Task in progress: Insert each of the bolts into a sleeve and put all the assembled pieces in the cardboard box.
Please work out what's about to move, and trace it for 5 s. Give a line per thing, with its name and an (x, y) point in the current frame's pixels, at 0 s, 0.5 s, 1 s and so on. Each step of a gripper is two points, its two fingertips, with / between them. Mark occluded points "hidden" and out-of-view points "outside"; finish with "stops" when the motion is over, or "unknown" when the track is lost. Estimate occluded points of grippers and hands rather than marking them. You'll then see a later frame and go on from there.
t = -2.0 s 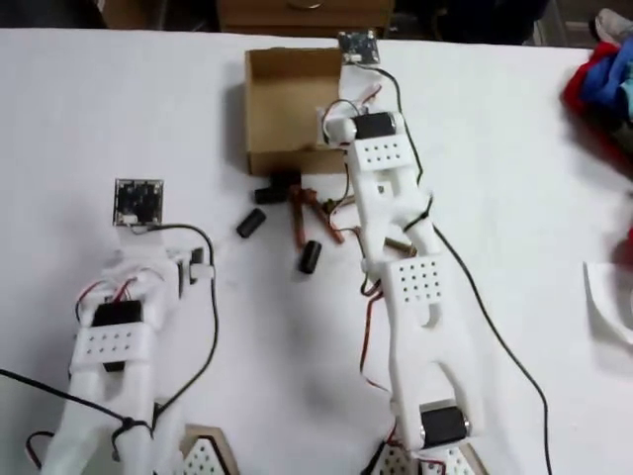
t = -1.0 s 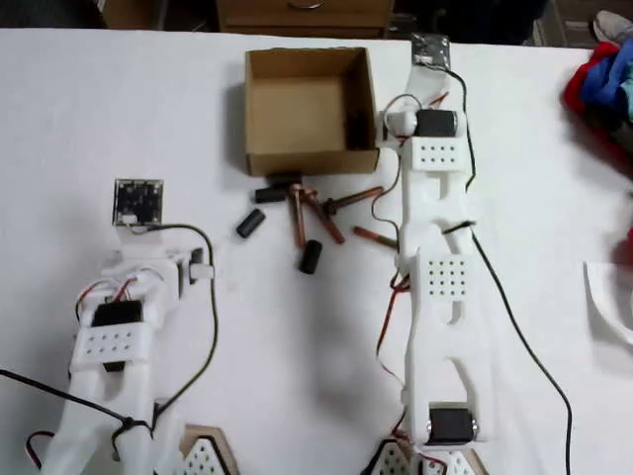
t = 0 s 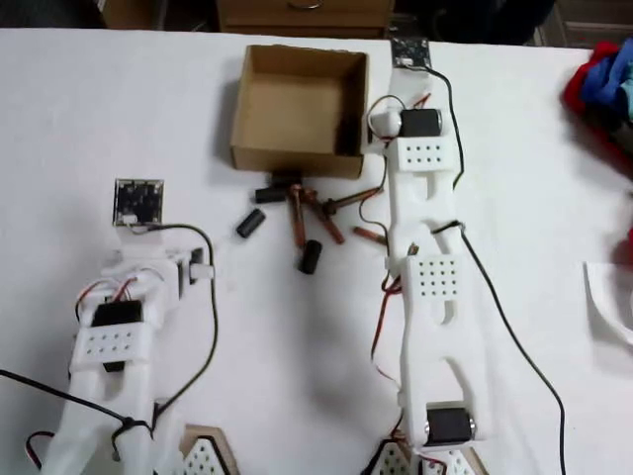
black sleeve: (310, 256) (310, 256) (310, 256) (310, 256) (310, 256) (312, 256) (316, 240) hidden hidden hidden hidden
copper bolt: (323, 216) hidden hidden hidden hidden hidden hidden (323, 216) (323, 216) (323, 216) (305, 222)
left gripper: (156, 275)/(170, 275) (156, 274)/(170, 274) (156, 273)/(169, 272) (155, 272)/(169, 271) (155, 272)/(169, 271) (155, 272)/(169, 271) (155, 270)/(169, 270) (183, 244)/(199, 245) (251, 214)/(277, 218) (271, 205)/(302, 209) (282, 211)/(306, 216)
right gripper: (374, 142)/(398, 142) (345, 172)/(369, 169) (317, 202)/(341, 197) (293, 232)/(317, 232) (289, 251)/(310, 263) (302, 252)/(317, 267) (308, 236)/(323, 247) (390, 239)/(406, 249) (466, 265)/(481, 276) stops

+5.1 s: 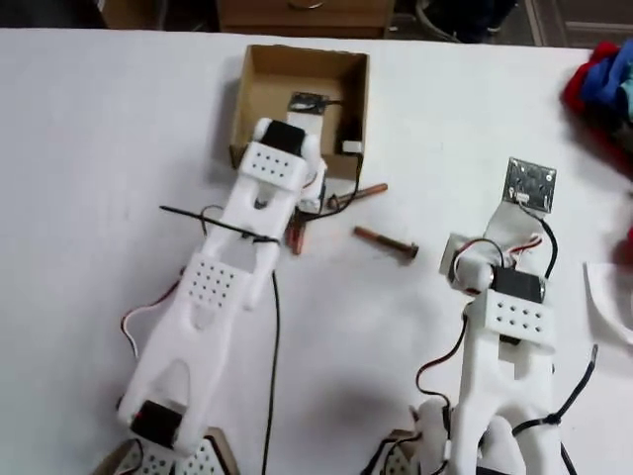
copper bolt: (301, 224) (291, 222) (282, 220) (280, 220) (280, 219) (284, 219) (289, 220) (291, 221) (293, 221) (313, 223) (293, 238)
copper bolt: (292, 216) (281, 214) (270, 213) hidden hidden hidden hidden hidden hidden hidden hidden
left gripper: (285, 213)/(307, 218) (272, 207)/(298, 210) (262, 205)/(289, 204) (270, 200)/(291, 204) (271, 204)/(288, 208) (277, 211)/(292, 214) (285, 212)/(298, 215) (286, 213)/(299, 217) (289, 211)/(302, 215) (312, 209)/(323, 214) (297, 218)/(309, 222)

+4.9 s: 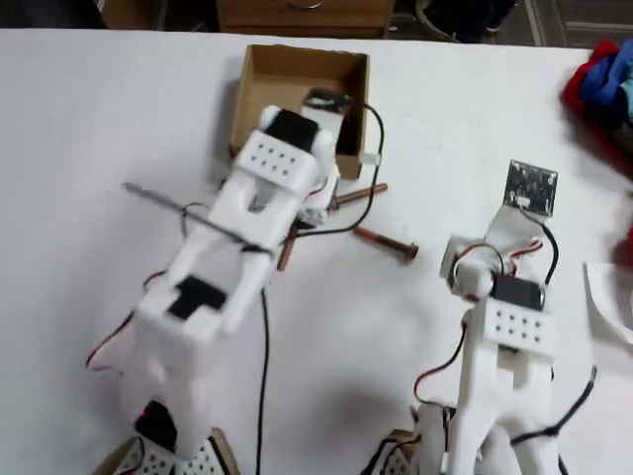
black sleeve: hidden (445, 248) (415, 241) (386, 234) hidden hidden hidden hidden hidden (377, 236) (393, 236)
copper bolt: (293, 238) hidden hidden (370, 146) (373, 152) (378, 162) (384, 171) (383, 186) hidden (376, 228) (393, 232)
left gripper: (294, 223)/(306, 227) (310, 197)/(321, 202) (331, 171)/(346, 175) (352, 145)/(370, 148) (363, 141)/(383, 144) (368, 151)/(388, 155) (374, 162)/(394, 166) (373, 178)/(393, 183) (369, 205)/(387, 213) (348, 237)/(370, 249) (249, 224)/(274, 232)
right gripper: (466, 269)/(483, 279) (432, 244)/(456, 246) (402, 239)/(426, 236) (371, 234)/(397, 226) (360, 233)/(386, 223) (362, 235)/(388, 225) (364, 237)/(390, 228) (365, 237)/(391, 229) (365, 237)/(391, 229) (365, 237)/(391, 229) (380, 236)/(406, 231)

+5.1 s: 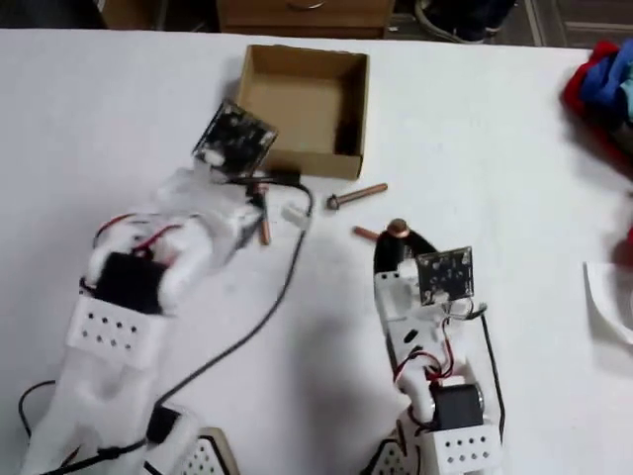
black sleeve: (398, 237) (399, 200) (391, 132) hidden hidden hidden hidden hidden (328, 131) stops
copper bolt: (398, 234) (399, 198) (393, 142) (351, 119) hidden hidden hidden hidden (329, 134) stops
left gripper: (226, 220)/(251, 226) (153, 247)/(175, 252) (158, 267)/(178, 269) (160, 268)/(180, 270) (161, 268)/(181, 270) (162, 270)/(182, 272) (163, 272)/(183, 274) (121, 277)/(141, 274) (87, 281)/(107, 273) stops
right gripper: (384, 236)/(410, 232) (387, 198)/(412, 195) (382, 130)/(403, 128) (342, 115)/(363, 112) (320, 134)/(342, 130) (322, 137)/(348, 135) (324, 141)/(353, 141) (277, 178)/(304, 173) (238, 212)/(264, 202) (234, 225)/(259, 215) (234, 226)/(259, 218)

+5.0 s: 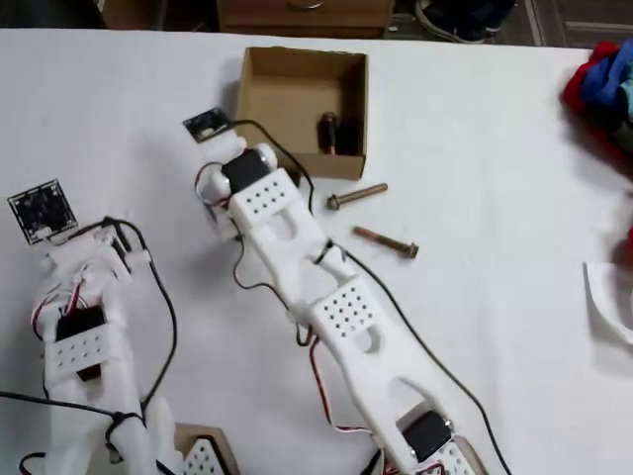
left gripper: (91, 279)/(111, 272) (91, 279)/(111, 272) (91, 279)/(111, 272) (91, 279)/(111, 272) (91, 279)/(111, 272) (91, 279)/(111, 272) (91, 279)/(111, 272) (94, 278)/(114, 271) (99, 276)/(119, 270) (99, 276)/(119, 270) (115, 273)/(135, 269)
right gripper: (234, 226)/(259, 218) (234, 227)/(259, 218) (235, 228)/(258, 214) (221, 233)/(246, 224) (220, 229)/(245, 222) (225, 230)/(250, 223) (238, 237)/(262, 229) (251, 250)/(268, 237) (252, 253)/(268, 240) stops

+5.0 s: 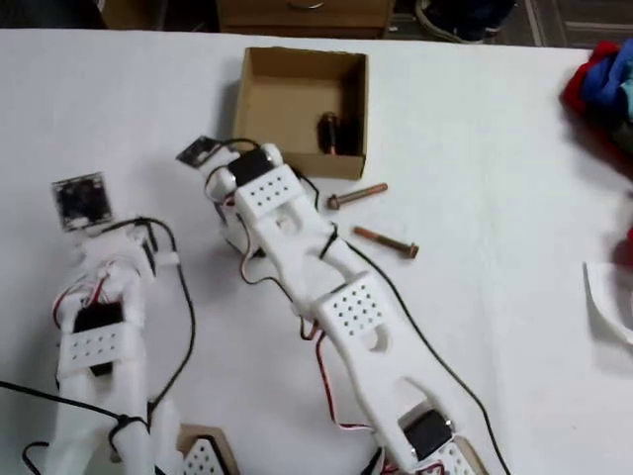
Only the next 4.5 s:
copper bolt: (271, 218) (271, 218) (271, 218) (271, 218) (272, 218) (274, 210) (277, 203) (277, 176) (295, 156) (344, 165)
left gripper: (115, 273)/(135, 269) (155, 246)/(177, 245) (224, 200)/(249, 198) (258, 218)/(281, 215) (263, 212)/(278, 209) (265, 199)/(281, 197) (267, 185)/(285, 185) (267, 167)/(286, 167) (283, 152)/(304, 152) (327, 150)/(346, 146)
right gripper: (255, 253)/(272, 240) (331, 194)/(351, 185) (424, 238)/(445, 234) (425, 240)/(446, 236) (425, 240)/(446, 236) (411, 252)/(432, 246) (396, 264)/(417, 257) (379, 246)/(401, 240) (367, 220)/(391, 215) (368, 212)/(392, 207)

